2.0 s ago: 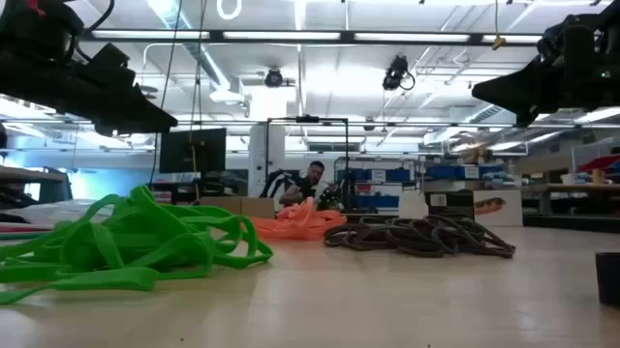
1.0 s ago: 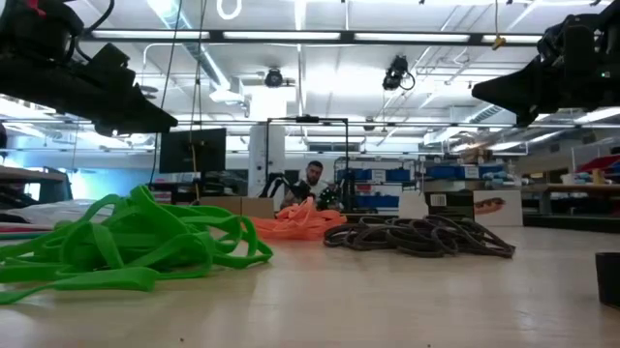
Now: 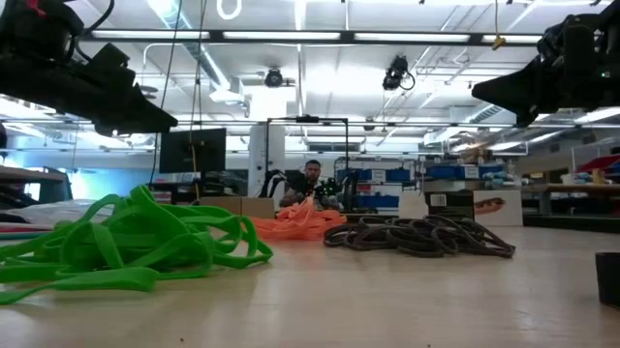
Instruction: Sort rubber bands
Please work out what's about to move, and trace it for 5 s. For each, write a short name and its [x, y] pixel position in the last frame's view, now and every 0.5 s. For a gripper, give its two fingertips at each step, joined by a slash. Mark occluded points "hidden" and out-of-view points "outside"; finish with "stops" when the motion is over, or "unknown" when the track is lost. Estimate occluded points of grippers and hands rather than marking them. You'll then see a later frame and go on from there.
robot's left gripper: [170, 130]/[178, 124] [170, 130]/[178, 124] [170, 130]/[178, 124] [170, 130]/[178, 124] [176, 103]/[183, 93] [173, 70]/[181, 57] [173, 81]/[182, 68] [177, 55]/[182, 38] [272, 1]/outside [259, 146]/[250, 141] [182, 97]/[179, 82]
robot's right gripper: [474, 91]/[473, 93] [474, 91]/[473, 93] [474, 91]/[473, 93] [474, 91]/[473, 93] [474, 84]/[473, 87] [476, 67]/[475, 70] [476, 68]/[475, 71] [476, 68]/[475, 72] [476, 69]/[475, 72] [476, 70]/[475, 73] [475, 77]/[474, 81]

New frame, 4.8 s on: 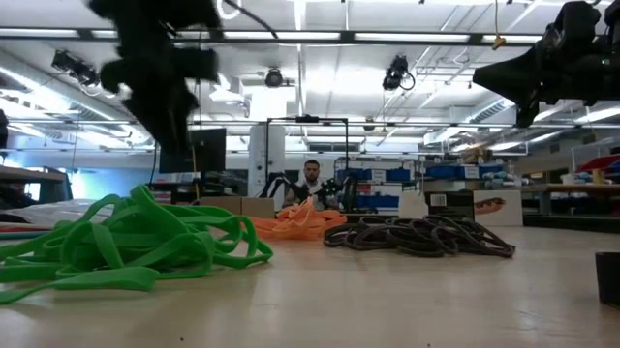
clear plastic zip bag: [74, 213] [74, 213] [74, 213] [74, 213] [74, 213] [74, 213] [90, 213] [176, 174] [292, 112] [358, 94] [383, 92]
robot's left gripper: [186, 153]/[175, 151] [199, 77]/[199, 56] outside [290, 71]/[287, 65] [177, 177]/[164, 177] [153, 185]/[144, 184] [139, 231]/[136, 234] [201, 175]/[201, 175] [326, 65]/[327, 65] [376, 60]/[376, 59] [385, 48]/[385, 47]
robot's right gripper: [475, 76]/[474, 79] [474, 80]/[474, 84] [475, 79]/[474, 83] [474, 82]/[473, 86] [475, 82]/[474, 86] [475, 82]/[474, 86] [475, 82]/[474, 86] [474, 83]/[473, 86] [475, 73]/[474, 76] [469, 57]/[467, 61] [426, 48]/[420, 55]

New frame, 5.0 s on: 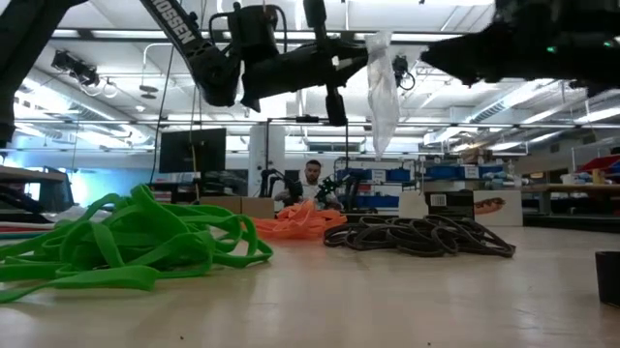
clear plastic zip bag: [383, 92] [367, 81] [388, 89] [400, 84] [403, 82] [409, 89] [395, 86] [382, 84] [369, 100] [362, 117] [362, 126]
robot's left gripper: [385, 48]/[385, 47] [391, 44]/[391, 44] [382, 52]/[382, 52] [370, 61]/[368, 57] [355, 88]/[349, 73] [353, 87]/[353, 77] [352, 81]/[357, 72] [356, 91]/[359, 88] [333, 109]/[333, 109] [316, 113]/[316, 113] [308, 117]/[308, 117]
robot's right gripper: [426, 48]/[420, 55] [373, 68]/[377, 71] [385, 71]/[385, 72] [401, 69]/[401, 69] [408, 69]/[408, 69] [422, 77]/[422, 77] [404, 75]/[404, 75] [393, 63]/[393, 63] [405, 48]/[412, 57] [367, 46]/[370, 58] [344, 71]/[348, 83]

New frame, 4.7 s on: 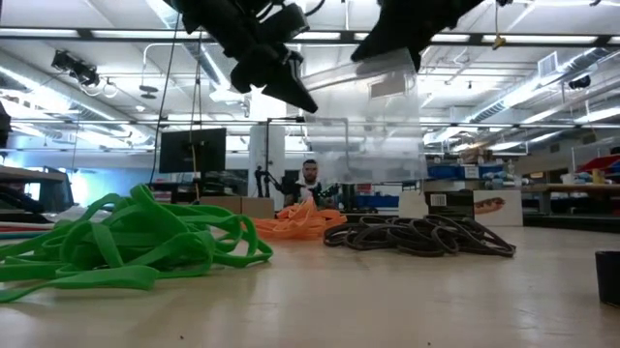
clear plastic zip bag: [362, 122] [362, 128] [361, 135] [358, 138] [354, 133] [339, 134] [327, 132] [335, 136] [342, 140] [349, 143] [343, 134]
robot's left gripper: [315, 110]/[315, 110] [307, 121]/[307, 121] [311, 119]/[311, 119] [315, 113]/[315, 113] [315, 109]/[315, 109] [322, 99]/[321, 100] [324, 59]/[319, 77] [341, 27]/[326, 44] [352, 68]/[335, 76] [329, 91]/[314, 96] [324, 116]/[317, 119]
robot's right gripper: [353, 61]/[357, 73] [341, 57]/[345, 71] [352, 80]/[356, 92] [365, 98]/[368, 104] [358, 94]/[361, 99] [369, 107]/[369, 107] [379, 110]/[379, 110] [388, 116]/[388, 116] [386, 114]/[386, 114] [380, 112]/[380, 112] [361, 95]/[361, 95]

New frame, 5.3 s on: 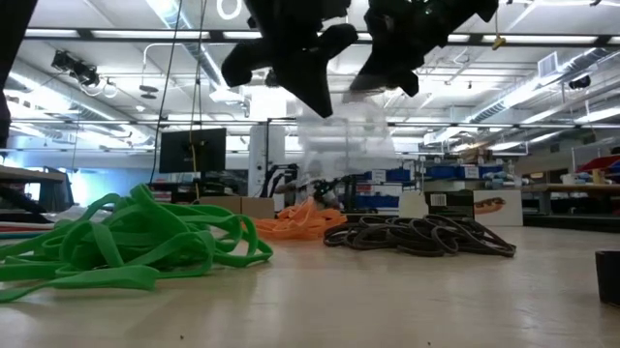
clear plastic zip bag: [345, 131] [338, 111] [331, 109] [313, 114] [276, 132] [265, 124] [265, 119] [267, 122] [270, 124] [274, 134] [271, 147]
black rubber band: [426, 224] [426, 224] [426, 224] [426, 224] [426, 224] [426, 224] [427, 220] [428, 213] [415, 181] [373, 104] [378, 120]
black rubber band: [436, 233] [436, 233] [436, 233] [436, 233] [436, 233] [436, 233] [436, 232] [436, 231] [425, 211] [383, 165] [386, 180]
robot's left gripper: [327, 114]/[327, 114] [330, 102]/[330, 102] [314, 103]/[314, 103] [280, 87]/[280, 87] [268, 97]/[268, 97] [252, 74]/[252, 74] [253, 30]/[253, 30] [247, 36]/[247, 36] [252, 41]/[252, 41] [258, 66]/[258, 66] [251, 68]/[251, 68]
robot's right gripper: [351, 90]/[351, 90] [339, 74]/[339, 74] [338, 74]/[338, 74] [363, 82]/[366, 95] [401, 78]/[394, 95] [444, 172]/[435, 184] [438, 196]/[430, 201] [420, 235]/[416, 236] [389, 140]/[389, 140] [357, 7]/[357, 7] [366, 52]/[366, 52]

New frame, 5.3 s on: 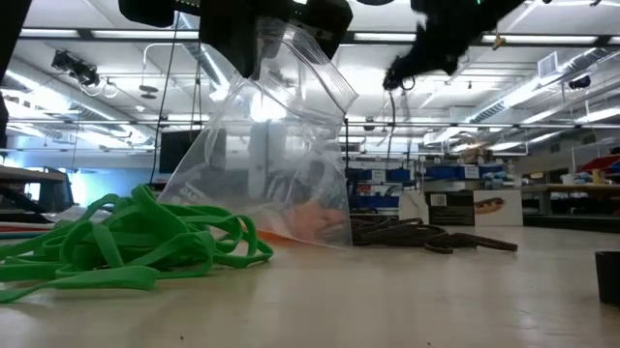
clear plastic zip bag: [268, 147] [271, 147] [275, 142] [287, 123] [294, 123] [310, 118] [323, 105] [337, 92] [341, 85] [343, 79] [345, 73]
black rubber band: [390, 138] [417, 96] [433, 60] [405, 54] [391, 47] [391, 38] [380, 70] [368, 103] [363, 113] [360, 117] [357, 122]
black rubber band: [404, 184] [445, 133] [464, 94] [426, 136] [487, 233] [487, 233] [487, 233] [487, 233] [482, 232] [476, 231] [470, 230]
robot's left gripper: [249, 69]/[249, 69] [251, 69]/[251, 69] [259, 64]/[259, 64] [268, 46]/[267, 46] [269, 47]/[269, 47] [328, 50]/[328, 50] [368, 1]/[368, 1] [354, 8]/[354, 8] [345, 4]/[345, 4] outside outside
robot's right gripper: [390, 75]/[390, 75] [410, 5]/[410, 5] [421, 35]/[421, 35] [419, 65]/[419, 65] [399, 27]/[399, 27] outside outside outside/[391, 4] [451, 117]/[447, 128] [487, 220]/[483, 225] [456, 227]/[455, 226]

